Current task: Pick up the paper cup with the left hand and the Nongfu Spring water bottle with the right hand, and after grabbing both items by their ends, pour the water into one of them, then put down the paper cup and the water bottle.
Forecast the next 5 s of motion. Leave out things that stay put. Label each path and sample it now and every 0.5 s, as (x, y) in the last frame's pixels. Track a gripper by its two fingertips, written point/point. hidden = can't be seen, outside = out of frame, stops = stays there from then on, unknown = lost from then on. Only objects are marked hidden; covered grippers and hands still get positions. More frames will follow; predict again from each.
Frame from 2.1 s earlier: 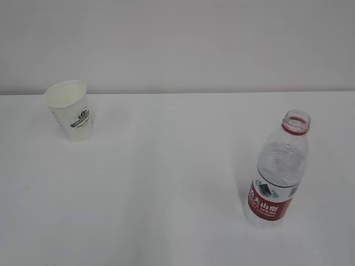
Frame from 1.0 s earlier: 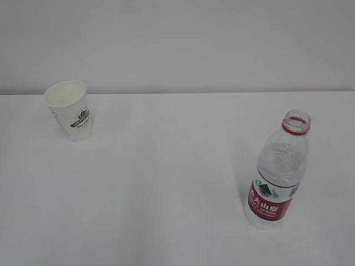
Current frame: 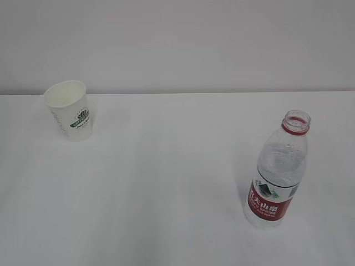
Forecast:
robot's left gripper: outside outside outside outside outside outside/(18, 111) (5, 108)/(31, 111) (11, 111)/(35, 114) (12, 108)/(36, 111) stops
robot's right gripper: outside outside outside outside outside outside outside (328, 170)/outside (314, 192)/(346, 185) (284, 212)/(311, 194) (275, 228)/(300, 208)

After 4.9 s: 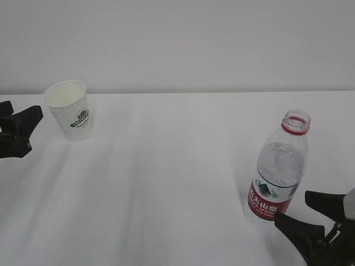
clear water bottle with red label: (277, 172) (277, 172) (277, 171) (278, 169) (279, 168) (280, 166) (282, 163) (296, 156) (320, 137) (339, 136) (342, 138)
robot's left gripper: (12, 107)/(36, 110) (11, 104)/(36, 108) (11, 104)/(35, 107) (10, 104)/(34, 107) (10, 104)/(34, 107) (10, 104)/(34, 107) (10, 104)/(34, 107) (10, 104)/(34, 107) (10, 104)/(34, 107) (11, 107)/(35, 109) (16, 120)/(39, 121)
robot's right gripper: (278, 222)/(304, 202) (262, 232)/(287, 209) (253, 199)/(279, 182) (250, 188)/(275, 172) (253, 186)/(272, 174) (253, 185)/(273, 173) (255, 183)/(275, 172) (268, 172)/(290, 165) (290, 150)/(315, 147) (314, 143)/(342, 142) (319, 144)/(348, 141)

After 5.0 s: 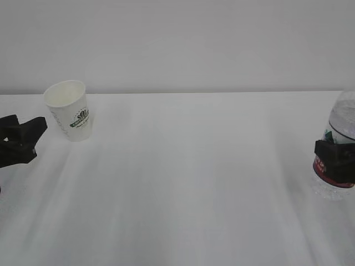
clear water bottle with red label: (342, 139) (341, 130) (341, 122) stops
robot's left gripper: (17, 120)/(40, 121) (12, 132)/(35, 131) (27, 137)/(57, 135) (43, 134)/(71, 132) (58, 130)/(84, 130) (62, 124)/(87, 124) (63, 114)/(88, 114) (65, 120)/(90, 120) (67, 121)/(93, 120) (69, 116)/(95, 115) (70, 111)/(96, 110)
robot's right gripper: (319, 147)/(348, 144) (318, 132)/(347, 128) stops

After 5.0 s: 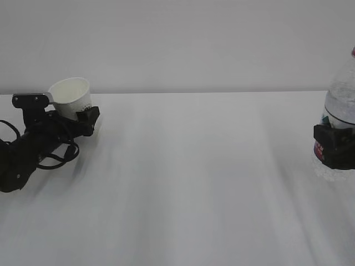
white paper cup: (74, 106) (75, 106) (88, 101) (109, 103) (145, 122) (182, 142) (221, 169) (251, 184) (262, 187) (267, 192) (272, 197)
clear water bottle with red label: (341, 122) (341, 122) (341, 122) (341, 120) (341, 116) (341, 114) (344, 123) (348, 138) (351, 150) (353, 148) (352, 143)
robot's left gripper: (70, 111)/(96, 111) (74, 112)/(93, 111) (91, 105)/(108, 107) (109, 106)/(124, 110) (140, 119)/(152, 128) (196, 146)/(208, 161) (236, 177)/(250, 198) (255, 186)/(270, 211) (267, 183)/(283, 211) (270, 193)/(286, 222) (267, 195)/(282, 224)
robot's right gripper: (317, 133)/(346, 126) (317, 133)/(346, 126) (317, 132)/(346, 125) (317, 131)/(347, 125) (318, 118)/(348, 111) (318, 118)/(348, 111) (324, 120)/(354, 113) (343, 124)/outside outside (354, 147)/outside (353, 152)/outside

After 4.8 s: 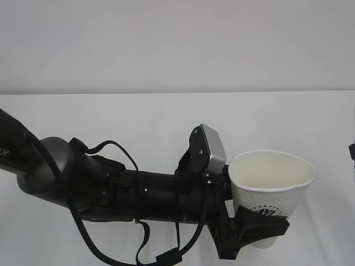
white paper cup: (270, 195) (274, 199) (278, 203) (282, 205) (286, 200) (289, 196) (289, 198) (290, 200) stops
clear water bottle with red label: (354, 147) (350, 138) (347, 130) (344, 124) (343, 127) (341, 131) (340, 136) (338, 142) stops
robot's left gripper: (268, 194)/(284, 223) (271, 199)/(287, 229) (278, 206)/(294, 237) (279, 205)/(295, 236) (281, 202)/(297, 233) (287, 198)/(302, 230) stops
robot's right gripper: (353, 150)/outside (354, 153)/outside outside outside outside outside outside outside outside outside outside

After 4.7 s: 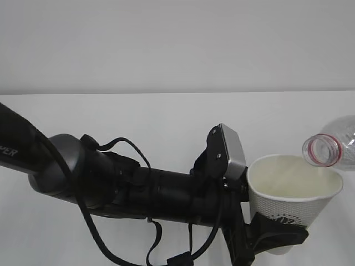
clear water bottle with red label: (337, 145) (337, 143) (337, 141) (337, 140) (337, 134) (338, 131) stops

